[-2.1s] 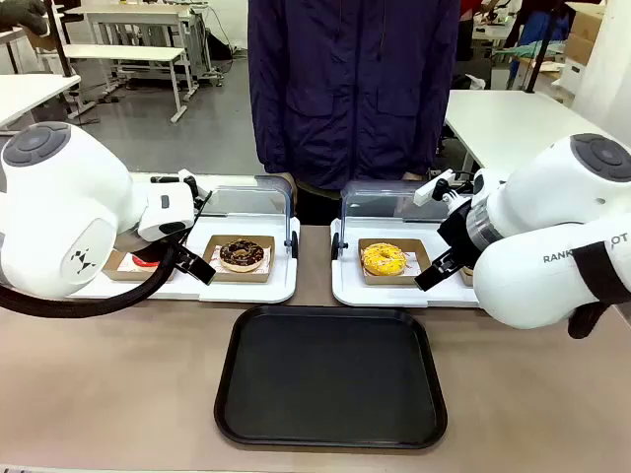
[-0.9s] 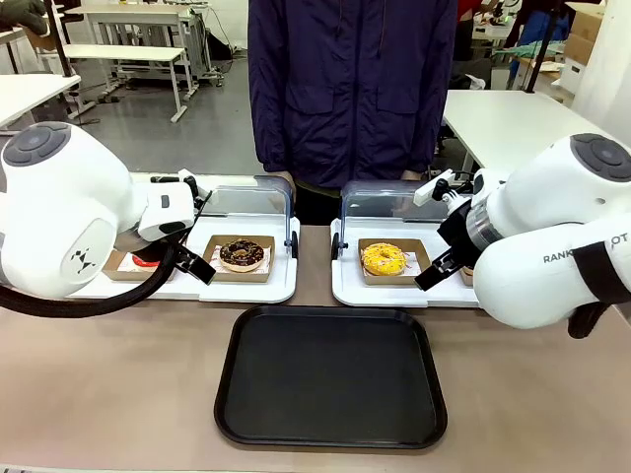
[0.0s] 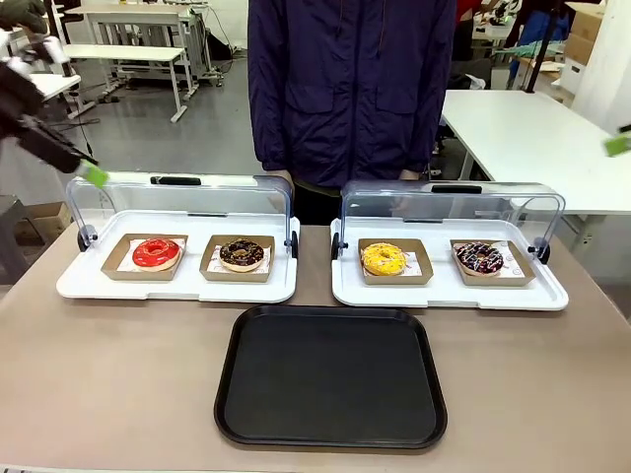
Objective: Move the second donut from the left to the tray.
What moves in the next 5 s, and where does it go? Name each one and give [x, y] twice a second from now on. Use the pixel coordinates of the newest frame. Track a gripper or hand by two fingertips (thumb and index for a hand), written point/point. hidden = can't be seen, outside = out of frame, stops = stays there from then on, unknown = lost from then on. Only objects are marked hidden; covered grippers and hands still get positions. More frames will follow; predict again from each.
hand on the left: [292, 200]/[284, 210] [293, 201]/[285, 211] [295, 202]/[286, 211] [295, 202]/[286, 211] [294, 201]/[285, 211] [293, 201]/[285, 211] [291, 179]/[288, 193] [288, 142]/[292, 164] [258, 147]/[257, 176] [251, 152]/[248, 182] [251, 154]/[248, 184]
hand on the right: [396, 202]/[401, 214] [397, 202]/[402, 214] [398, 202]/[403, 214] [398, 202]/[403, 214] [398, 202]/[403, 214] [397, 202]/[402, 214] [395, 203]/[400, 214] [394, 204]/[399, 216] [389, 202]/[394, 214] [382, 201]/[386, 213] [375, 200]/[379, 211]
robot's left gripper: [100, 182]/[92, 166] [33, 178]/[40, 160] [46, 182]/[50, 164] stops
robot's right gripper: outside/[619, 147] outside outside outside stops

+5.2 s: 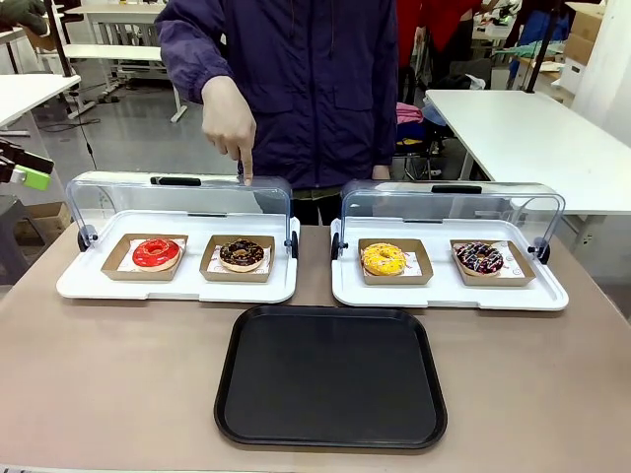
hand on the right: [372, 199]/[376, 211] [393, 203]/[398, 215] [407, 207]/[412, 218] [406, 207]/[411, 219] [404, 206]/[409, 218] stops
robot's left gripper: [45, 184]/[51, 167] [49, 185]/[55, 166] [118, 208]/[132, 177] [182, 253]/[198, 218] [199, 277]/[209, 243] [200, 275]/[210, 241] [206, 277]/[216, 244] [209, 285]/[219, 254] [207, 288]/[217, 257] [212, 291]/[220, 261] [214, 288]/[220, 268]

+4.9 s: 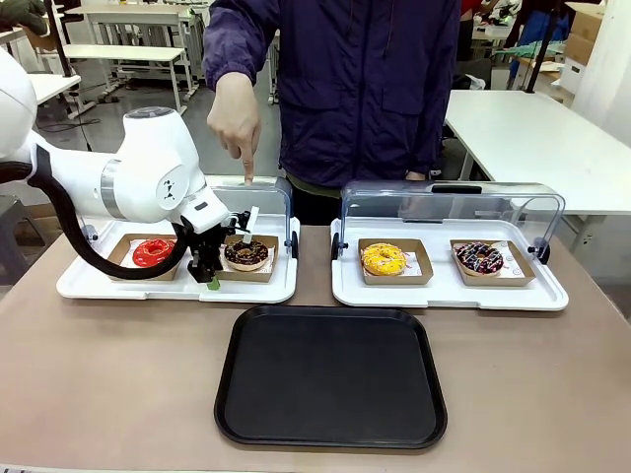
chocolate sprinkle donut in cardboard box: [245, 256] [243, 255] [242, 255] [242, 249] [242, 240] [239, 249] [244, 271] [265, 281] [311, 313] [347, 339] [344, 345]
hand on the left: [254, 152]/[248, 184] [269, 170]/[262, 195] [283, 189]/[276, 205] [294, 202]/[286, 212] [298, 205]/[290, 213] stops
robot's left gripper: [213, 287]/[219, 267] [215, 279]/[216, 275] [214, 276]/[214, 276] [214, 275]/[214, 275] [214, 257]/[214, 257] [206, 273]/[206, 273] [218, 298]/[218, 298] [231, 313]/[231, 313] [283, 345]/[283, 345] [312, 381]/[312, 381] [303, 389]/[303, 389]

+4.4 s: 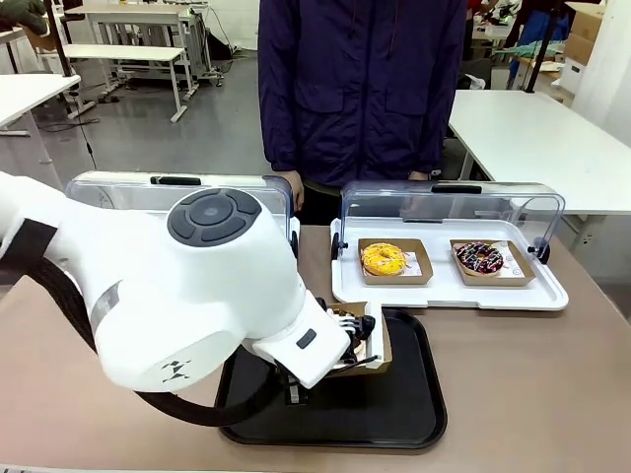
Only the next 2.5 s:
chocolate sprinkle donut in cardboard box: [348, 338] [344, 344] [341, 349] [337, 355] stops
robot's left gripper: [313, 378]/[313, 378] [304, 389]/[304, 389] [304, 390]/[304, 390] [302, 402]/[305, 368] [301, 393]/[301, 338] [294, 380]/[296, 322]

